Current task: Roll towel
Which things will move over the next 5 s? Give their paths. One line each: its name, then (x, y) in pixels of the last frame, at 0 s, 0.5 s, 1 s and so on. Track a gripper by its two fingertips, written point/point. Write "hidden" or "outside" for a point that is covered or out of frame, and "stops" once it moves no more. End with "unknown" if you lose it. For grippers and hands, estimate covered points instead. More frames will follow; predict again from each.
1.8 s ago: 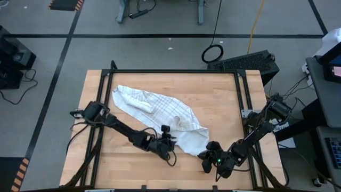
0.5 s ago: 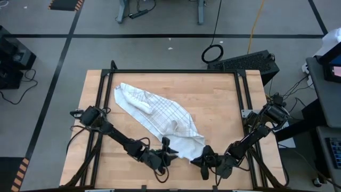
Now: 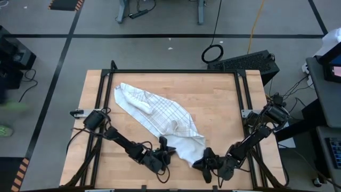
robot's left gripper: (175, 149)/(175, 151) (172, 147)/(172, 148) (172, 143)/(172, 145) (180, 134)/(178, 138) (177, 128)/(175, 133) (179, 127)/(176, 130) (179, 123)/(175, 125) (180, 126)/(180, 126) (186, 134)/(186, 134) (186, 141)/(186, 141) (186, 140)/(186, 140)
robot's right gripper: (193, 167)/(193, 165) (198, 170)/(198, 167) (195, 156)/(195, 156) (198, 152)/(198, 152) (194, 151)/(194, 151) (193, 152)/(193, 151) (193, 152)/(193, 152) (193, 152)/(193, 152) (189, 156)/(189, 155) (194, 159)/(196, 151) (192, 158)/(194, 150)

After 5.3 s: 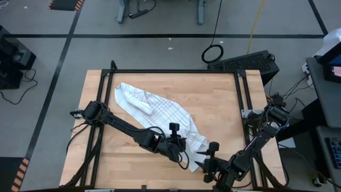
white checkered towel: (162, 122) (162, 122) (162, 122) (164, 123) (164, 124) (164, 124) (164, 124) (165, 125) (171, 129) (178, 132) (176, 129)
robot's left gripper: (186, 138)/(186, 138) (187, 138)/(187, 138) (186, 142)/(185, 144) (163, 110)/(164, 116) (155, 105)/(159, 110) (151, 107)/(156, 111) (152, 109)/(158, 111) (147, 108)/(148, 108) (128, 99)/(128, 99) (128, 94)/(128, 94) (135, 77)/(135, 77)
robot's right gripper: (195, 161)/(196, 152) (189, 154)/(191, 148) (191, 153)/(191, 152) (198, 158)/(198, 158) (199, 160)/(199, 160) (200, 160)/(200, 160) (199, 160)/(199, 160) (200, 160)/(200, 160) (209, 166)/(209, 166) (228, 160)/(228, 160) (228, 160)/(228, 160)

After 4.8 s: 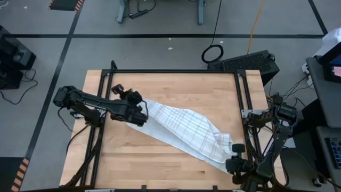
white checkered towel: (179, 131) (172, 125) (176, 127) (177, 129) stops
robot's left gripper: (131, 88)/(131, 89) (128, 66)/(128, 66) (128, 87)/(128, 87) (121, 101)/(121, 101) (120, 106)/(122, 111) (124, 120)/(128, 128) (125, 121)/(128, 128) (123, 108)/(126, 114) (118, 109)/(122, 115) (122, 113)/(126, 120) (123, 115)/(126, 119)
robot's right gripper: (228, 160)/(228, 160) (226, 160)/(226, 160) (226, 166)/(226, 166) (224, 171)/(224, 171) (224, 171)/(224, 171) (224, 171)/(224, 171) (224, 170)/(224, 170) (225, 170)/(225, 170) (227, 167)/(227, 167) stops

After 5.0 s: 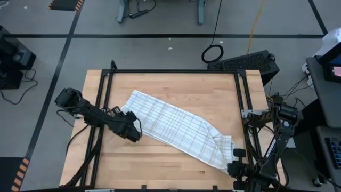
white checkered towel: (178, 129) (178, 129) (178, 129) (178, 129) (178, 130) (182, 135) (185, 137) (185, 138) (185, 137) (173, 131) (172, 132)
robot's left gripper: (123, 115)/(126, 119) (116, 112)/(121, 116) (118, 112)/(122, 117) (116, 114)/(119, 118) (119, 116)/(119, 116) (120, 121)/(121, 122) (127, 129)/(127, 130) (127, 123)/(130, 128) (140, 119)/(143, 124) (129, 103)/(133, 108) (131, 100)/(135, 105)
robot's right gripper: (228, 167)/(228, 167) (228, 167)/(228, 167) (228, 167)/(228, 167) (228, 167)/(228, 167) (229, 167)/(229, 167) (235, 167)/(235, 167) (242, 171)/(242, 171) (242, 169)/(242, 169) (240, 168)/(240, 168) (230, 172)/(230, 172) (215, 176)/(215, 176)

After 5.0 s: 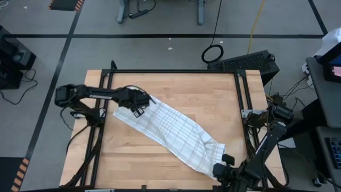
white checkered towel: (172, 132) (174, 137) (166, 131) (163, 129) (163, 128) (161, 125) (159, 125) (159, 125) (159, 125) (161, 124) (162, 123)
robot's left gripper: (131, 100)/(135, 105) (136, 121)/(139, 126) (128, 108)/(132, 113) (140, 116)/(144, 121) (153, 133)/(155, 139) (146, 126)/(148, 132) (156, 131)/(158, 136) (160, 132)/(163, 138) (160, 133)/(162, 138) (159, 132)/(162, 137) (160, 130)/(162, 135)
robot's right gripper: (215, 176)/(215, 176) (221, 191)/(222, 187) (211, 160)/(214, 153) (201, 147)/(201, 141) (213, 158)/(212, 151) (206, 158)/(206, 152) (202, 155)/(202, 150) (201, 154)/(201, 148) (199, 152)/(199, 151) (208, 154)/(208, 154) (212, 154)/(212, 154)

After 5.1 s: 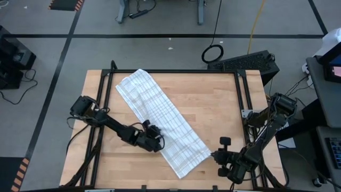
white checkered towel: (163, 123) (163, 124) (163, 124) (162, 124) (166, 126) (167, 127) (167, 127) (167, 127) (167, 127) (168, 123) (167, 117)
robot's left gripper: (161, 130)/(164, 135) (160, 134)/(162, 139) (154, 116)/(158, 121) (150, 100)/(152, 103) (157, 96)/(158, 98) (154, 91)/(156, 93) (129, 79)/(135, 81) (125, 80)/(132, 82) (129, 83)/(134, 84) (140, 79)/(141, 79) (150, 56)/(150, 56)
robot's right gripper: (211, 155)/(211, 154) (210, 163)/(210, 159) (186, 152)/(186, 152) (178, 145)/(178, 145) (179, 151)/(179, 151) (178, 146)/(178, 146) (181, 127)/(182, 124) (181, 125)/(182, 123) stops

